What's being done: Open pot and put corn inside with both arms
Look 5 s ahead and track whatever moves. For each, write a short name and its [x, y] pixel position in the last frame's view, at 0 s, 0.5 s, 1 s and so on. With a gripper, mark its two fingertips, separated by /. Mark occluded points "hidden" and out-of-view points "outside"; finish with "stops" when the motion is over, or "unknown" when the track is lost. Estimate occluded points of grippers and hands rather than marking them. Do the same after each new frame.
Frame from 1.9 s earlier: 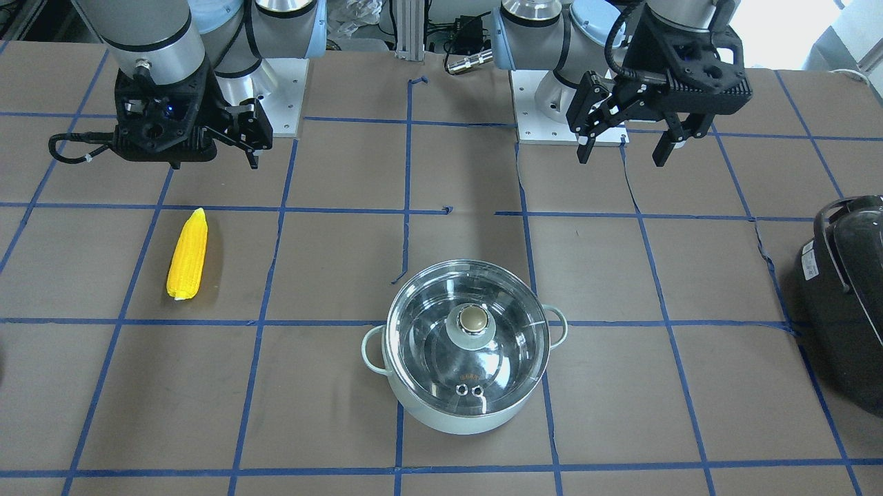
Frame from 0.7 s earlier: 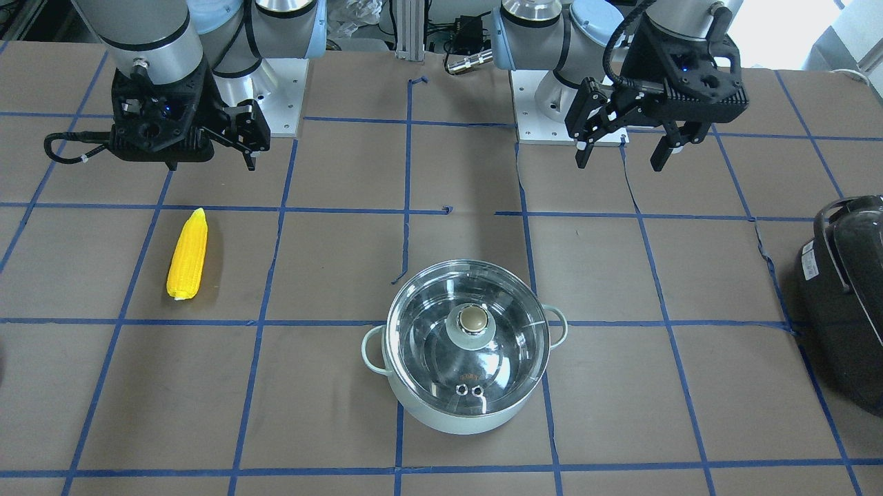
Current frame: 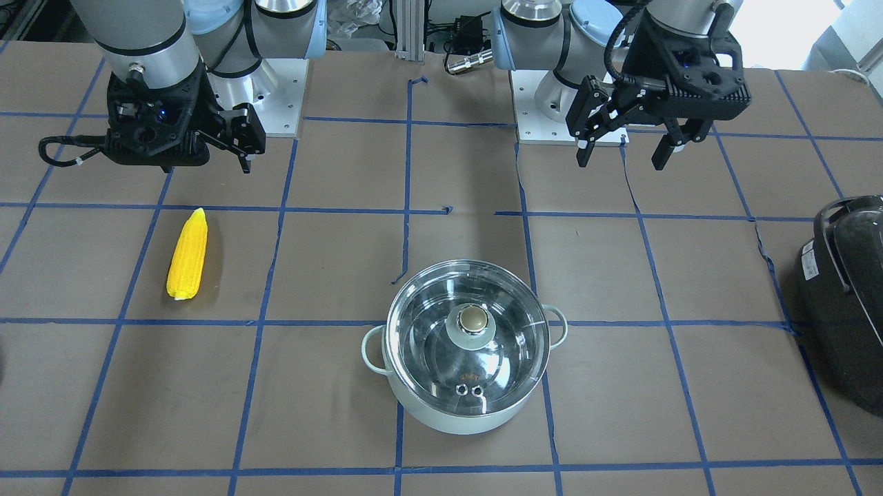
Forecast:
yellow corn cob: [188, 255] [188, 255] [188, 255] [188, 255] [188, 255] [188, 255] [198, 261] [210, 269] [223, 277] [295, 294] [380, 313]
glass pot lid: [468, 336] [468, 336] [468, 336] [468, 336] [468, 336] [468, 336] [469, 335] [471, 335] [473, 334] [541, 335] [623, 336]
robot's left gripper: [651, 167]/[582, 164] [650, 169]/[581, 166] [644, 193]/[574, 190] [552, 275]/[482, 271] [516, 327]/[451, 323] [504, 331]/[442, 327] [496, 330]/[441, 326] [488, 327]/[448, 324] [487, 322]/[454, 320] [569, 311]/[534, 311] [678, 314]/[647, 316]
robot's right gripper: [245, 169]/[173, 169] [243, 174]/[170, 172] [220, 180]/[148, 176] [170, 219]/[106, 210] [207, 254]/[154, 250] [220, 256]/[170, 256] [218, 260]/[176, 261] [195, 271]/[169, 271] [227, 285]/[198, 283] [304, 280]/[282, 278] [398, 295]/[376, 292]

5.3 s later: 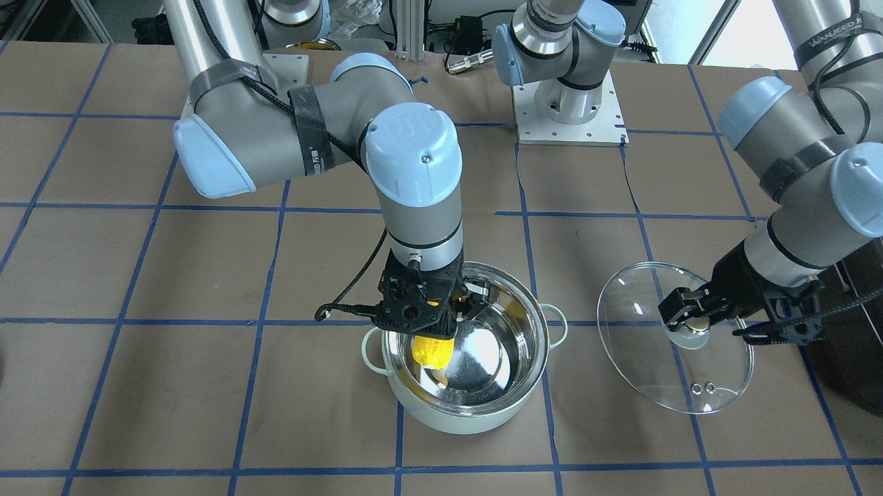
yellow corn cob: [435, 325] [448, 337] [461, 349] stops
robot's left gripper: [694, 325]/[666, 327] [680, 337]/[655, 339] [682, 336]/[658, 337] [685, 334]/[661, 336] [689, 331]/[664, 332] [695, 331]/[661, 332] [721, 323]/[670, 323] [680, 291]/[618, 289] [614, 204]/[547, 196] [620, 163]/[553, 161] [629, 162]/[559, 162]
robot's right gripper: [449, 321]/[426, 317] [475, 329]/[453, 328] [484, 330]/[450, 332] [488, 322]/[428, 326] [403, 299]/[336, 297] [285, 237]/[216, 234] [266, 186]/[199, 183] [264, 166]/[197, 162] [244, 164]/[177, 159] [241, 160]/[174, 154] [243, 153]/[177, 146]

